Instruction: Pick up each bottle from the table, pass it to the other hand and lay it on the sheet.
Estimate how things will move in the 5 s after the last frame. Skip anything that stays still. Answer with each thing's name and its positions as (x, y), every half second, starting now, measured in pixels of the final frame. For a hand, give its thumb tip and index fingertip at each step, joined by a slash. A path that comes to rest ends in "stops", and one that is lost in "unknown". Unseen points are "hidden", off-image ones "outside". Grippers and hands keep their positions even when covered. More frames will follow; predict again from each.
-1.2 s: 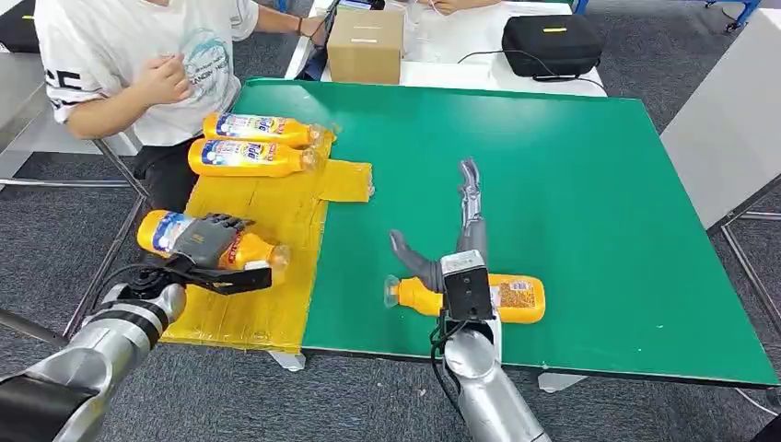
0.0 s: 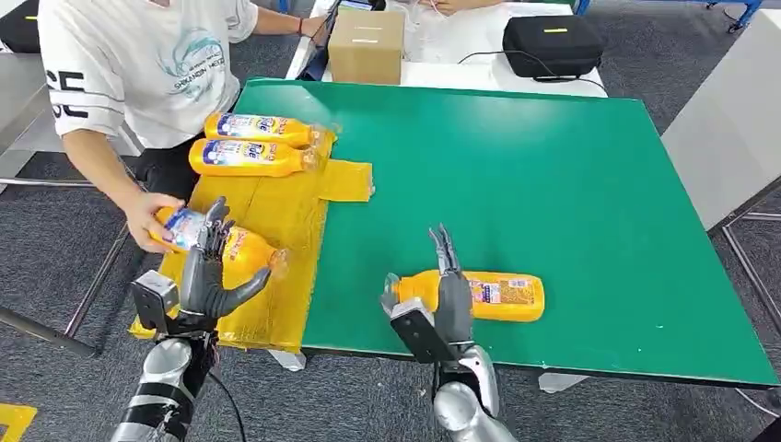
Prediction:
orange detergent bottle: (217, 242) (233, 189) stops
orange detergent bottle: (467, 295) (467, 295) (467, 294) (466, 292) (463, 277) (451, 261) (413, 236) (361, 203) (340, 200) (328, 212) (314, 218)
left robot hand: (269, 270)/(223, 198) (278, 264)/(233, 206) (282, 259)/(239, 202) (284, 258)/(245, 199) (284, 256)/(247, 198) (286, 252)/(249, 197) (300, 243)/(265, 189) (333, 234)/(298, 183) (353, 230)/(310, 186) (349, 222)/(301, 186) (335, 218)/(283, 187)
right robot hand: (386, 297)/(442, 225) (447, 330)/(486, 245) (473, 322)/(500, 254) (478, 311)/(494, 250) (472, 294)/(483, 248) (463, 277)/(472, 244) (426, 265)/(441, 226) (373, 252)/(395, 203) (353, 250)/(374, 204) (341, 258)/(366, 210) (346, 260)/(395, 192)
human hand on the left: (184, 204)/(177, 241) (172, 161)/(181, 216) (183, 215)/(171, 252) stops

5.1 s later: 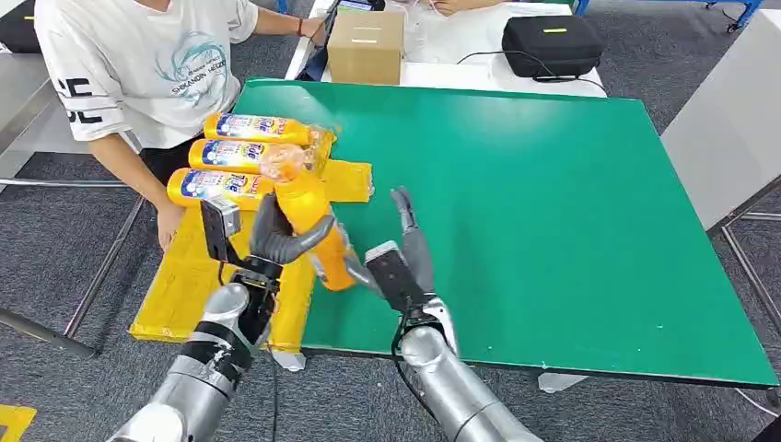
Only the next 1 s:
orange detergent bottle: (311, 219) (272, 232) (232, 246)
left robot hand: (332, 217)/(279, 187) (301, 238)/(274, 205) (271, 259)/(269, 223)
right robot hand: (347, 260)/(400, 188) (364, 250)/(422, 181) (381, 240)/(444, 174)

